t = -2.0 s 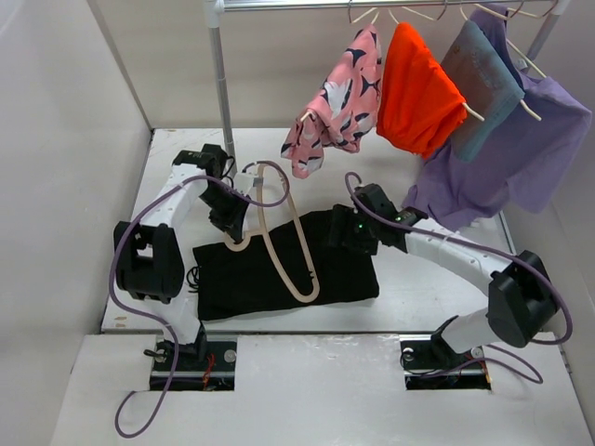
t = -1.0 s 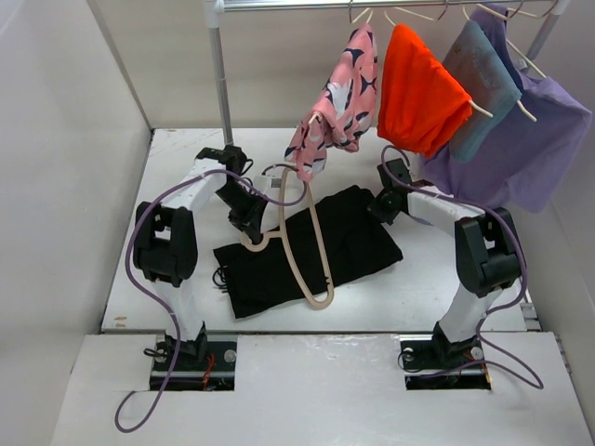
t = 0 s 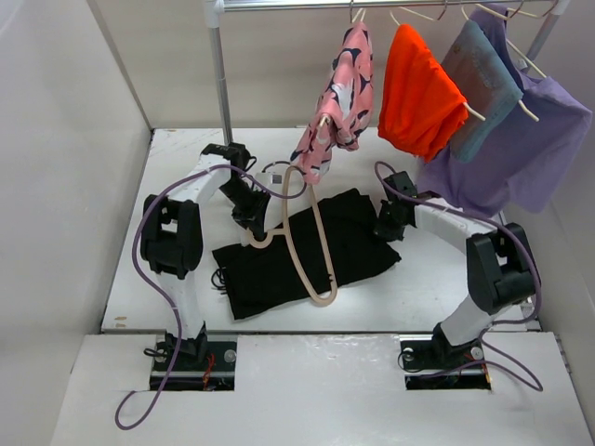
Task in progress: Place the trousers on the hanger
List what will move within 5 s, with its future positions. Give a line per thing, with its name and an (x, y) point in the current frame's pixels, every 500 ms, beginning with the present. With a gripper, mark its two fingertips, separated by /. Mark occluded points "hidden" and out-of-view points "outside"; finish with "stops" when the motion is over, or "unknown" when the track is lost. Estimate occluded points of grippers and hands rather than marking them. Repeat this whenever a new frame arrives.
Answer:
black trousers: (306, 254) (285, 261) (282, 262) (285, 261) (284, 262) (282, 264) (282, 264) (281, 262) (273, 264) (274, 263) (278, 261)
robot's left gripper: (261, 237)/(263, 238) (261, 236)/(263, 237) (266, 234)/(268, 234) (275, 232)/(276, 232) (274, 233)/(276, 234) (275, 225)/(277, 226) (273, 230)/(275, 230) (273, 229)/(275, 229) (276, 227)/(278, 227) (279, 224)/(280, 224) (281, 224)/(282, 223)
robot's right gripper: (374, 240)/(374, 240) (297, 255)/(297, 255) (293, 253)/(293, 253) (299, 251)/(313, 249) (312, 221)/(312, 221) (286, 228)/(286, 228) (292, 226)/(297, 226) (316, 252)/(318, 252) (287, 260)/(287, 260) (295, 247)/(306, 246) (300, 244)/(318, 240)

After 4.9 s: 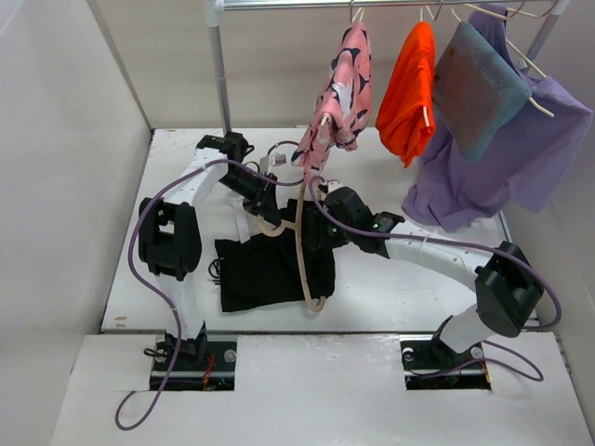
black trousers: (278, 261) (279, 262) (281, 262) (285, 262) (290, 261) (292, 261) (291, 262) (285, 261) (283, 262) (283, 263) (302, 269)
beige plastic hanger: (303, 237) (304, 235) (308, 235) (313, 235) (319, 233) (321, 232) (323, 232) (336, 234) (336, 240) (331, 244) (340, 248)
robot's left gripper: (281, 224)/(282, 223) (281, 223)/(282, 223) (269, 222)/(280, 226) (239, 202)/(254, 230) (280, 226)/(275, 262) (307, 230)/(295, 261) (301, 242)/(300, 244) (286, 230)/(286, 233) (289, 214)/(289, 217) (266, 222)/(266, 225) (242, 244)/(235, 264)
robot's right gripper: (302, 243)/(320, 240) (292, 249)/(303, 248) (293, 252)/(297, 252) (302, 245)/(306, 246) (307, 245)/(310, 246) (308, 244)/(312, 244) (311, 244)/(314, 244) (337, 233)/(339, 234) (324, 244)/(326, 245) (333, 246)/(335, 247) (338, 252)/(339, 252)

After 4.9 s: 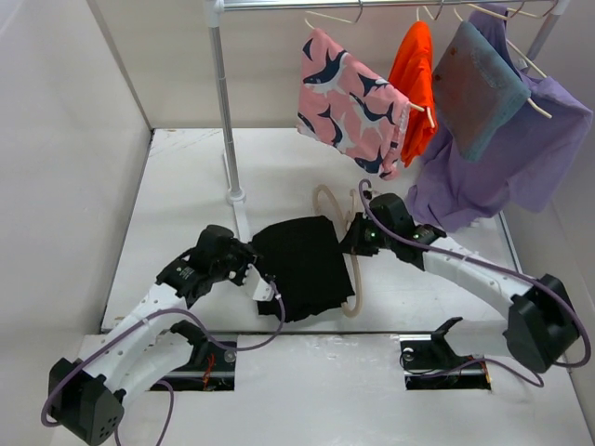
black trousers: (301, 268) (305, 268) (309, 195) (266, 138) (290, 83) (261, 80) (273, 101) (276, 113) (276, 121) (264, 124) (268, 119)
beige plastic hanger: (342, 248) (334, 241) (302, 167) (286, 102) (291, 70) (284, 69) (289, 81) (289, 89) (285, 93) (270, 86) (257, 73)
robot's left gripper: (249, 246)/(245, 258) (239, 233)/(236, 256) (225, 217)/(234, 240) (223, 218)/(235, 240) (222, 224)/(234, 245) (235, 196)/(255, 220) (275, 103)/(301, 120) (286, 128)/(312, 143) (290, 149)/(295, 151) (283, 132)/(287, 132) (279, 105)/(282, 103)
robot's right gripper: (337, 249)/(338, 249) (327, 247)/(328, 246) (295, 173)/(297, 172) (284, 110)/(286, 109) (275, 67)/(277, 67) (271, 69)/(273, 69) (274, 85)/(276, 85) (275, 94)/(277, 94) (271, 106)/(273, 106) (257, 101)/(274, 104) (270, 94)/(292, 96)

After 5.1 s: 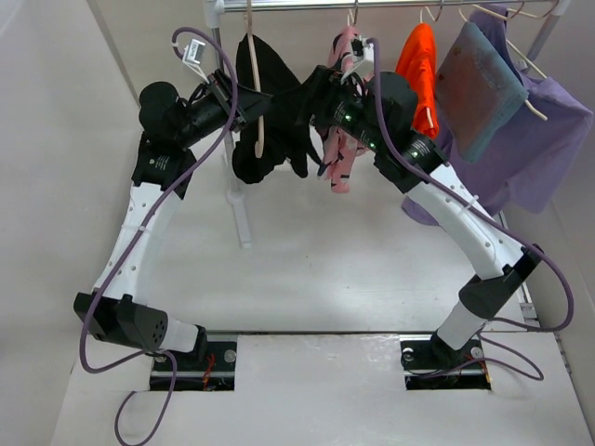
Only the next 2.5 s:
robot's left gripper: (276, 99)/(278, 97) (275, 100)/(277, 98) (251, 117)/(274, 110) (191, 138)/(233, 145) (140, 211)/(183, 202) (144, 232)/(184, 227)
robot's right gripper: (274, 96)/(297, 97) (285, 116)/(311, 116) (294, 118)/(321, 115) (306, 181)/(334, 170) (334, 247)/(362, 246) (389, 227)/(417, 240)

